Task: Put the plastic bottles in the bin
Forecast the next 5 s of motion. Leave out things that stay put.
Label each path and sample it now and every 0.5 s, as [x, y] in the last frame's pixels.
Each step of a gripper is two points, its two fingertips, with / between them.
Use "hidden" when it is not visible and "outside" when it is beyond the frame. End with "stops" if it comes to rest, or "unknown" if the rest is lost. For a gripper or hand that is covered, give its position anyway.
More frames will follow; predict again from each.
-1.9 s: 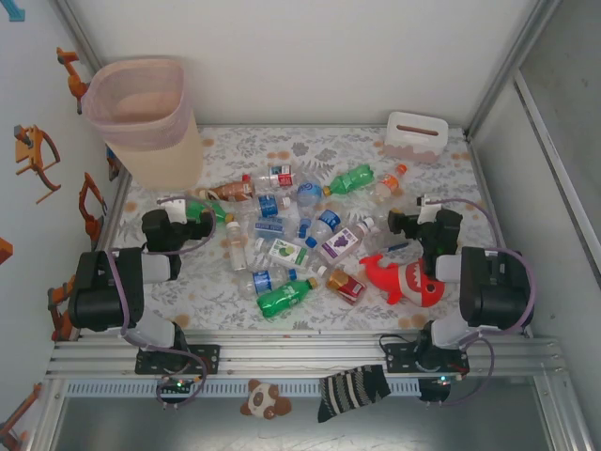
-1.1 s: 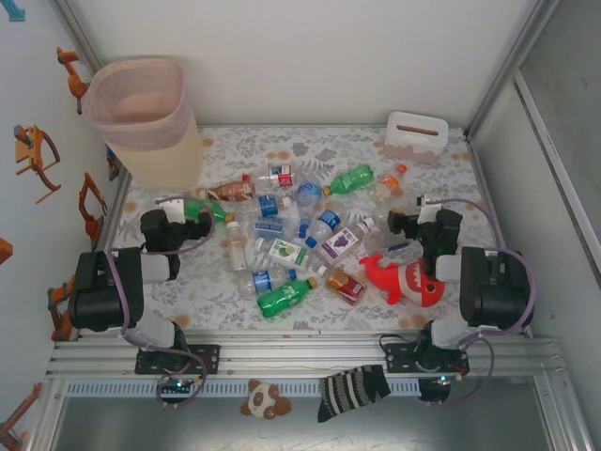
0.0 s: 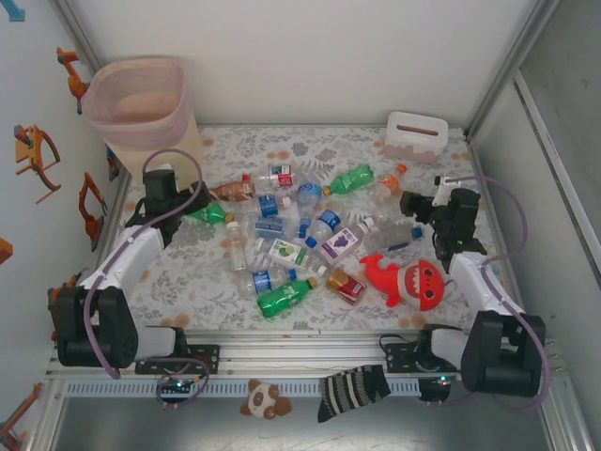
beige bin with pink rim: [145, 123] [145, 123] [145, 123] [145, 123] [145, 123] [145, 123] [145, 123] [145, 123] [145, 123] [147, 127] [151, 148]
green bottle with yellow cap: [206, 210] [206, 210] [205, 211] [204, 212] [197, 206] [183, 170] [157, 103] [151, 78] [153, 88] [160, 112] [153, 137]
robot's left gripper: [168, 200]/[200, 190] [183, 221]/[201, 200] [192, 221]/[207, 199] [196, 219]/[207, 203] [185, 212]/[196, 197] [168, 170]/[186, 160] [139, 93]/[162, 90] [127, 57]/[149, 56] [145, 88]/[164, 88] [149, 117]/[168, 118] [146, 143]/[165, 144]
robot's right gripper: [407, 193]/[435, 196] [410, 196]/[437, 203] [413, 196]/[440, 204] [414, 196]/[441, 203] [415, 196]/[443, 202] [417, 194]/[444, 201] [419, 188]/[447, 194] [419, 191]/[448, 197] [420, 191]/[448, 197] [418, 192]/[447, 198] [416, 195]/[444, 201]

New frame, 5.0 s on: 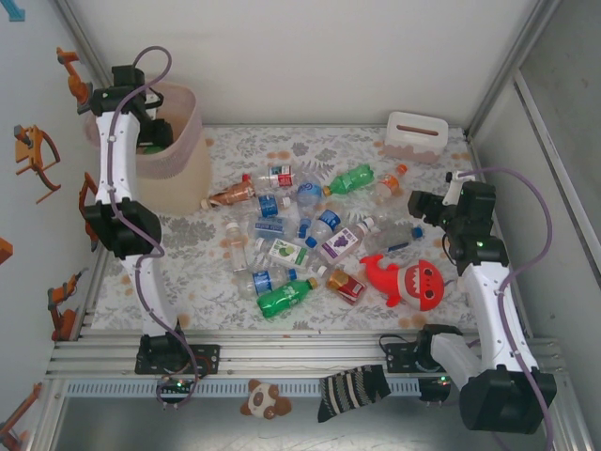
beige bin with pink rim: [151, 148] [150, 159] [150, 159] [146, 160] [142, 162] [131, 164] stops
green bottle with yellow cap: [153, 137] [149, 155] hidden hidden hidden hidden hidden hidden hidden hidden hidden
robot's left gripper: [146, 143]/[165, 143] [135, 160]/[161, 159] [136, 139]/[166, 136] [168, 127]/[196, 129] [180, 141]/[191, 142] [172, 142]/[179, 142] [166, 141]/[183, 138] [175, 122]/[197, 121] [213, 186]/[235, 187] [224, 236]/[243, 233] [231, 253]/[247, 250]

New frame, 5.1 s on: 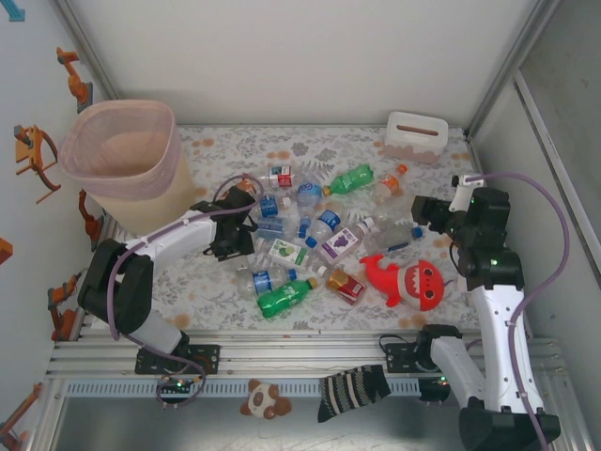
clear bottle with white cap: [238, 247] [236, 241] [229, 210] [198, 159] [150, 123] [141, 127] [147, 143] hidden hidden hidden hidden
robot's left gripper: [232, 253]/[246, 250] [230, 249]/[242, 247] [224, 212]/[236, 213] [192, 163]/[206, 166] [137, 120]/[153, 122] [137, 133]/[150, 134] [148, 160]/[159, 159] [162, 181]/[172, 180] [160, 191]/[178, 188] [142, 158]/[164, 157] [139, 132]/[164, 132]

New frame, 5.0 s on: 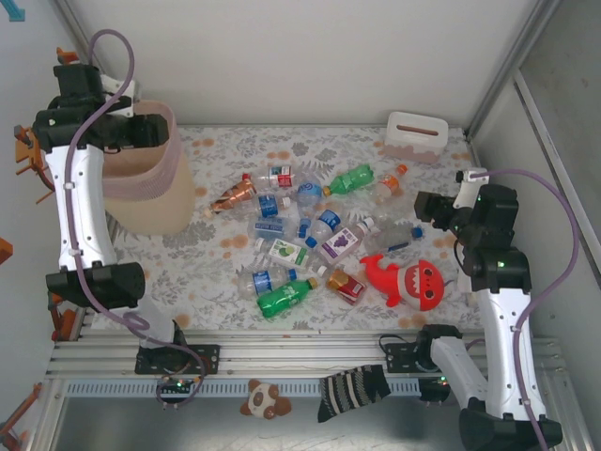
robot's left gripper: [139, 131]/[164, 131] [211, 146]/[231, 156] [224, 177]/[243, 189] [229, 186]/[248, 198] [229, 185]/[248, 194] [224, 189]/[243, 195] [220, 190]/[239, 193] [223, 189]/[241, 191] [226, 190]/[241, 193] [219, 173]/[235, 175] [206, 132]/[224, 136]

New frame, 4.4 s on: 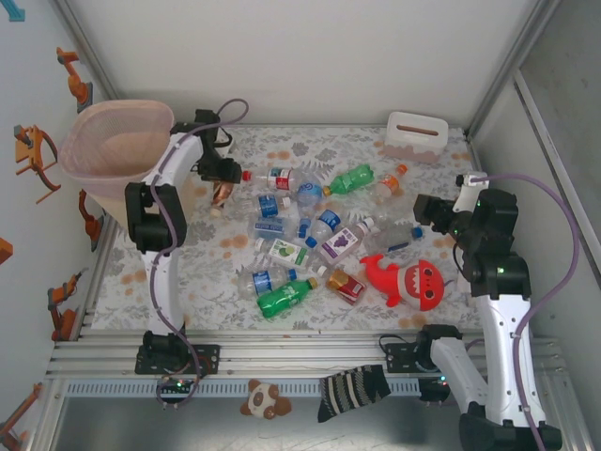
robot's left gripper: [222, 180]/[237, 182] [211, 141]/[228, 144] [169, 104]/[191, 109] [119, 103]/[143, 108] [112, 136]/[133, 140] [129, 167]/[147, 168] [148, 185]/[165, 184] [144, 173]/[166, 171] [139, 148]/[161, 145] [152, 136]/[175, 135] [211, 167]/[232, 174]

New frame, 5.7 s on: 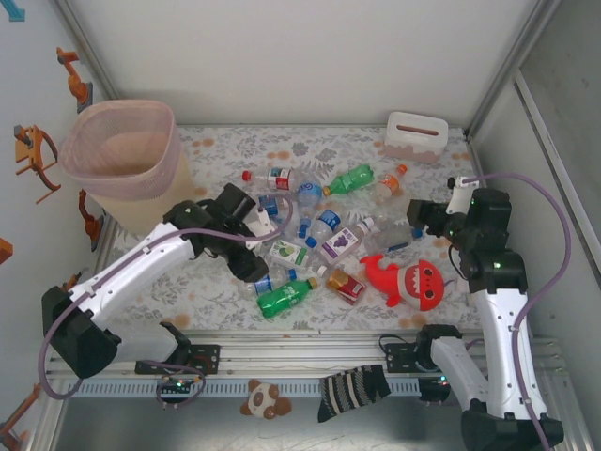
clear bottle with blue label and cap: [266, 281] [266, 281] [266, 281] [265, 282] [265, 281] [266, 277] [262, 261] [250, 219] [215, 158] [154, 121] [132, 133]
robot's left gripper: [251, 252]/[262, 271] [255, 262]/[262, 283] [258, 270]/[265, 290] [258, 277]/[264, 294] [259, 278]/[264, 292] [260, 275]/[265, 288] [260, 261]/[265, 274] [255, 224]/[262, 236] [215, 161]/[228, 170] [148, 120]/[165, 123] [132, 139]/[146, 139]

